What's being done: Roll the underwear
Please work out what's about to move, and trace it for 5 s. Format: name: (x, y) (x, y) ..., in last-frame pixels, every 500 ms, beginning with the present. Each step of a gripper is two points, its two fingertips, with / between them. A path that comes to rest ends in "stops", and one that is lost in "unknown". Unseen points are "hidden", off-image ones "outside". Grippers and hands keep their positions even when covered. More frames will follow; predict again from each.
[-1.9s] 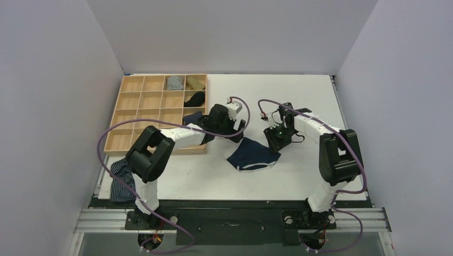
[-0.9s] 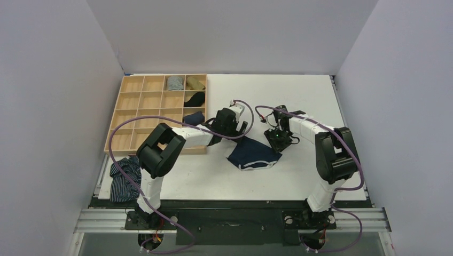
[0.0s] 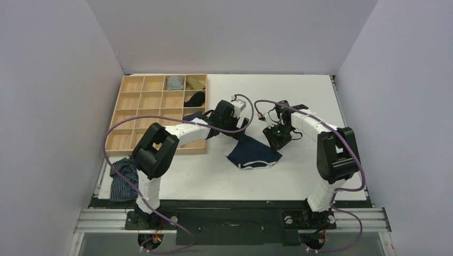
robot's left gripper: (228, 127)/(244, 135) (220, 138)/(233, 151) (222, 142)/(234, 156) (226, 139)/(239, 153) (237, 140)/(241, 160) (193, 118)/(206, 132) (158, 114)/(174, 120) (160, 114)/(176, 120) (161, 115)/(177, 121) (161, 116)/(176, 121) (170, 119)/(184, 128)
robot's right gripper: (273, 152)/(278, 149) (274, 158)/(278, 155) (277, 153)/(282, 150) (272, 136)/(277, 132) (280, 136)/(285, 132) (253, 152)/(257, 145) (239, 166)/(242, 155) (240, 166)/(242, 158) (241, 164)/(242, 162) (232, 171)/(233, 170) (242, 169)/(242, 168)

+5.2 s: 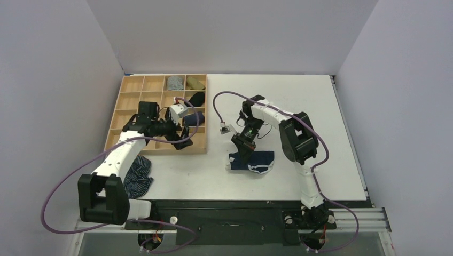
robot's left gripper: (182, 129)/(193, 142) (216, 147)/(218, 166) (231, 148)/(232, 168) (235, 154)/(236, 166) (237, 161)/(237, 162) (235, 160)/(235, 161) (235, 157)/(236, 157) (236, 157)/(236, 157) (235, 157)/(235, 157) (235, 155)/(235, 155) (234, 151)/(234, 151)
robot's right gripper: (242, 165)/(242, 164) (242, 162)/(242, 162) (242, 162)/(242, 162) (242, 162)/(242, 162) (243, 162)/(244, 160) (256, 157)/(259, 151) (255, 162)/(259, 155) (251, 162)/(255, 154) (253, 163)/(255, 160) (257, 165)/(257, 164) (259, 165)/(259, 164)

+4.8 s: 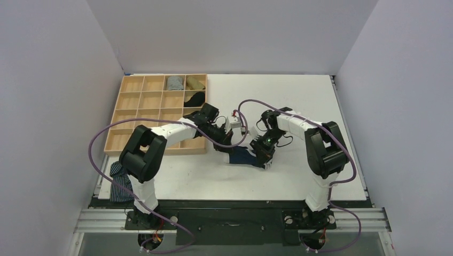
robot's left gripper: (234, 152)/(234, 153) (233, 150)/(233, 151) (233, 149)/(234, 150) (233, 146)/(234, 148) (232, 140)/(237, 149) (230, 130)/(239, 145) (224, 128)/(232, 143) (231, 144)/(236, 154) (231, 146)/(237, 154) (230, 144)/(237, 153) (234, 144)/(238, 156)
robot's right gripper: (259, 166)/(259, 166) (258, 163)/(259, 161) (260, 162)/(261, 161) (260, 161)/(262, 160) (261, 162)/(262, 160) (260, 162)/(262, 160) (257, 147)/(260, 144) (249, 152)/(251, 151) (248, 155)/(250, 154) (253, 155)/(256, 152) (261, 167)/(263, 164)

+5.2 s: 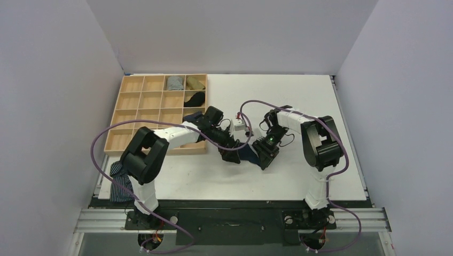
navy underwear with white trim: (249, 153) (250, 153) (250, 153) (250, 152) (250, 149) (249, 143) (246, 133) stops
robot's left gripper: (237, 149)/(240, 162) (234, 151)/(238, 165) (237, 149)/(241, 164) (261, 148)/(263, 162) (266, 156)/(270, 167) (263, 131)/(274, 137) (247, 122)/(261, 124) (243, 122)/(254, 135) (247, 139)/(249, 159) (246, 138)/(246, 155) (246, 144)/(246, 154)
robot's right gripper: (262, 169)/(265, 166) (264, 167)/(267, 164) (265, 157)/(269, 154) (291, 148)/(296, 147) (297, 150)/(301, 149) (296, 150)/(301, 149) (296, 150)/(300, 149) (295, 152)/(300, 151) (295, 153)/(299, 152) stops

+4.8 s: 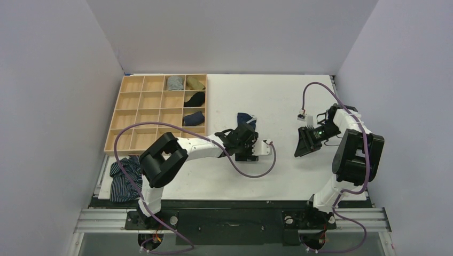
navy underwear with white trim: (246, 133) (246, 133) (248, 136) (250, 140) (252, 143) stops
robot's left gripper: (247, 142)/(247, 155) (246, 150)/(246, 152) (249, 158)/(249, 159) (251, 164)/(251, 165) stops
robot's right gripper: (295, 156)/(299, 155) (294, 156)/(297, 155) (287, 143)/(295, 139) (298, 124)/(317, 119) (296, 123)/(316, 118) (285, 152)/(298, 140) (268, 172)/(274, 155) (264, 169)/(267, 153) (259, 167)/(261, 153) (257, 166)/(258, 158) (258, 164)/(258, 162)

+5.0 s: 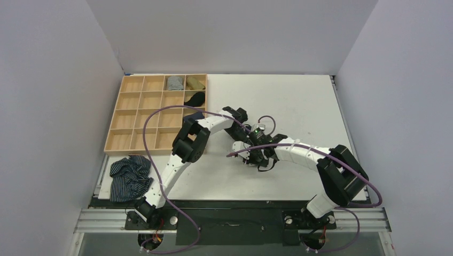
navy underwear with white trim: (253, 144) (253, 145) (254, 145) (255, 146) (256, 150) (256, 151) (256, 151) (256, 151) (256, 151) (255, 155) (254, 158)
robot's left gripper: (252, 163)/(254, 162) (246, 155)/(249, 154) (232, 149)/(236, 150) (224, 141)/(229, 144) (231, 145)/(235, 153) (248, 161)/(248, 172) (249, 161)/(249, 172) (251, 161)/(251, 171) (254, 168)/(254, 169) (251, 175)/(251, 176) (252, 177)/(252, 178)
robot's right gripper: (257, 164)/(258, 162) (258, 165)/(258, 163) (259, 165)/(260, 163) (258, 161)/(258, 160) (258, 167)/(258, 166) (257, 168)/(257, 168) (257, 169)/(257, 169) (257, 169)/(257, 169) (258, 169)/(258, 168) (264, 154)/(266, 152) (286, 148)/(290, 147)

